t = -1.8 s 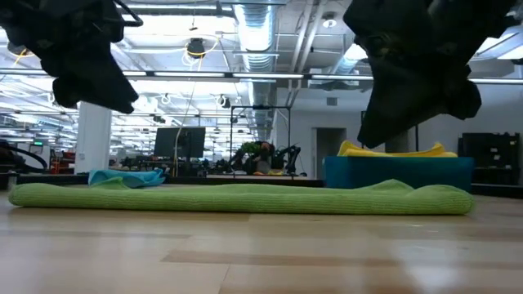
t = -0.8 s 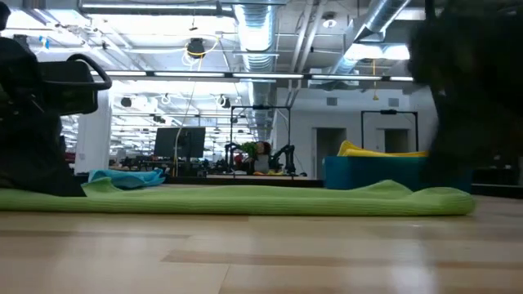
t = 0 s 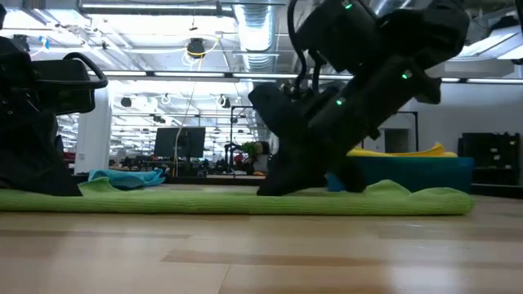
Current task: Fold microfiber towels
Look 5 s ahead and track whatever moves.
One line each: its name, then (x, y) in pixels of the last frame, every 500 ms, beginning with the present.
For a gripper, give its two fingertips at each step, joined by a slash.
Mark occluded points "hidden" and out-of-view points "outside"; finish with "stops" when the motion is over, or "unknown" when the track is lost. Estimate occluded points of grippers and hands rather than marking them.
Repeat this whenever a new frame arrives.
green microfiber towel: (233, 200) (224, 199) (219, 200) (215, 202) (208, 202) (201, 202) stops
robot's left gripper: (69, 217)/(69, 217) (68, 218)/(68, 218) (48, 229)/(48, 229) (18, 218)/(18, 218) outside outside (30, 180)/(20, 167) (57, 169)/(53, 156) (63, 165)/(62, 151) (61, 163)/(58, 149) (1, 185)/outside
robot's right gripper: (262, 197)/(263, 197) (289, 152)/(290, 152) (409, 202)/(410, 202) (379, 160)/(379, 161) (322, 90)/(323, 91) (328, 105)/(330, 106) (355, 181)/(356, 181) (350, 119)/(351, 120) (390, 217)/(390, 217) (349, 134)/(350, 136) (355, 210)/(355, 211)

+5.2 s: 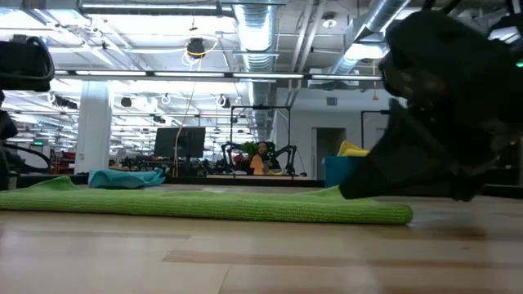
robot's left gripper: (1, 180)/(1, 180) outside outside (10, 143)/(10, 143) (134, 90)/(134, 90) (203, 37)/(203, 32) (227, 4)/outside (211, 2)/outside (171, 56)/(167, 22) (147, 111)/(146, 81) (152, 110)/(151, 81)
robot's right gripper: (344, 192)/(346, 194) (335, 163)/(336, 164) (383, 211)/(385, 212) (391, 179)/(391, 180) (396, 148)/(397, 152) (428, 94)/(432, 99) (436, 108)/(460, 129) (453, 113)/(492, 139) (449, 136)/(493, 154) (391, 182)/(437, 203) (386, 212)/(429, 222)

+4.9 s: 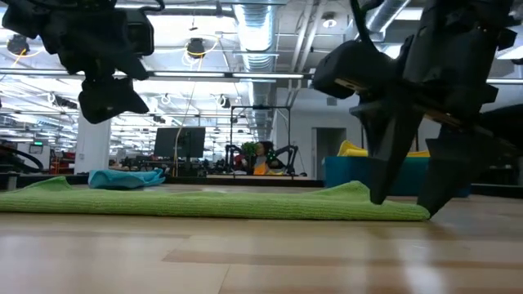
green microfiber towel: (200, 203) (203, 203) (194, 201) (178, 199) (162, 198) (155, 198) stops
robot's left gripper: (148, 110)/(147, 80) (159, 93)/(158, 60) (140, 96)/(138, 64) (128, 100)/(127, 68) (127, 108)/(128, 76) (130, 108)/(132, 77) (139, 101)/(142, 69) (202, 79)/(206, 44) (234, 169)/(239, 163) (223, 191)/(224, 190) (236, 139)/(237, 139)
robot's right gripper: (380, 210)/(429, 223) (415, 216)/(421, 217) (402, 178)/(404, 179) (347, 136)/(348, 137) (258, 150)/(260, 151) (221, 166)/(230, 170) (211, 98)/(248, 119) (253, 130)/(288, 147) (289, 161)/(320, 175) (285, 176)/(299, 181) (289, 204)/(295, 206)

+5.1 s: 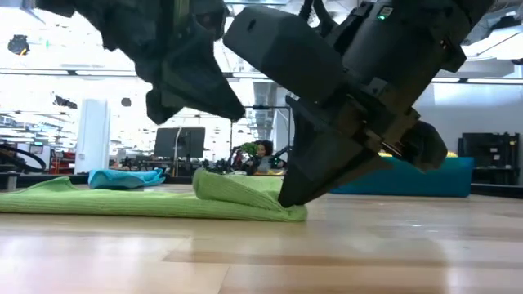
robot's left gripper: (241, 117)/(241, 117) (232, 150)/(232, 150) (237, 143)/(237, 143) (233, 204)/(233, 204) (224, 213)/(224, 213) (220, 216)/(220, 216) (224, 208)/(224, 208) (223, 200)/(223, 200) (205, 171)/(205, 171) (191, 226)/(191, 226) (200, 221)/(200, 221)
robot's right gripper: (286, 200)/(291, 202) (300, 156)/(305, 158) (268, 162)/(277, 165) (286, 166)/(306, 174) (265, 169)/(274, 172) (291, 204)/(294, 204) (274, 121)/(276, 121) (263, 222)/(265, 222) (264, 223)/(267, 222) (271, 199)/(275, 199) (335, 55)/(340, 60)

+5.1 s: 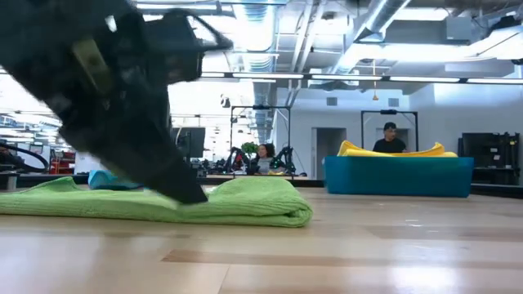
green microfiber towel: (159, 204) (159, 204) (159, 204) (159, 204) (159, 204) (159, 204) (160, 204) (172, 205) (221, 211) (242, 213) (241, 212)
robot's left gripper: (206, 204)/(206, 204) (233, 142)/(235, 134) (245, 122)/(247, 91) (227, 136)/(230, 129) (237, 194)/(238, 195) (247, 188)/(249, 188) (172, 148)/(170, 145) (102, 214)/(102, 214) (167, 220)/(167, 220) (187, 210)/(187, 210) (187, 192)/(187, 192)
robot's right gripper: outside/(351, 4) outside outside/(392, 9) (330, 97)/(366, 118) (296, 157)/(340, 180) (285, 172)/(331, 196) (296, 171)/(343, 196) (328, 141)/(377, 172) (366, 138)/(418, 169) (420, 182)/(482, 209) (400, 208)/(446, 227)

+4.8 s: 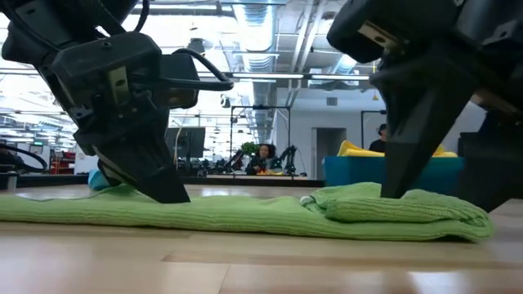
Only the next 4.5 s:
green microfiber towel: (241, 212) (241, 212) (237, 212) (237, 212) (235, 212) (242, 214) (246, 217) (234, 215) (230, 215) (230, 215)
robot's left gripper: (187, 210)/(187, 210) (164, 139)/(164, 139) (241, 76)/(241, 76) (360, 127)/(360, 127) (353, 227)/(353, 227) (359, 235)/(359, 235) (372, 230)/(372, 230) (341, 134)/(341, 134) (321, 220)/(321, 220) (236, 138)/(236, 138)
robot's right gripper: (389, 200)/(451, 228) (412, 215)/(435, 225) (376, 186)/(431, 213) (461, 152)/(521, 180) (446, 149)/(510, 179) (429, 206)/(498, 233) (454, 223)/(463, 226) (434, 219)/(438, 220) (440, 221)/(442, 222) (434, 219)/(437, 220)

